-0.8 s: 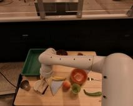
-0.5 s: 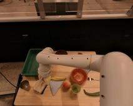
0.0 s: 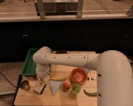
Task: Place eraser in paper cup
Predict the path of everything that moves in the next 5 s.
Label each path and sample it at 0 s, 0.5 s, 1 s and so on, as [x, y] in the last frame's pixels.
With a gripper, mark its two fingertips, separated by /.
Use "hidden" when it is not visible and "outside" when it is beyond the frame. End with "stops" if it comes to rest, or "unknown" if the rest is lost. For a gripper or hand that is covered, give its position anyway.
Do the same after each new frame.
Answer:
whiteboard eraser: [40, 86] [39, 86] [38, 86] [38, 86] stops
robot's right gripper: [43, 84]/[41, 83] [41, 84]/[40, 84] [40, 84]/[39, 84] [40, 84]/[39, 84] [40, 84]/[37, 83] [44, 86]/[34, 81] [46, 86]/[32, 80] stops

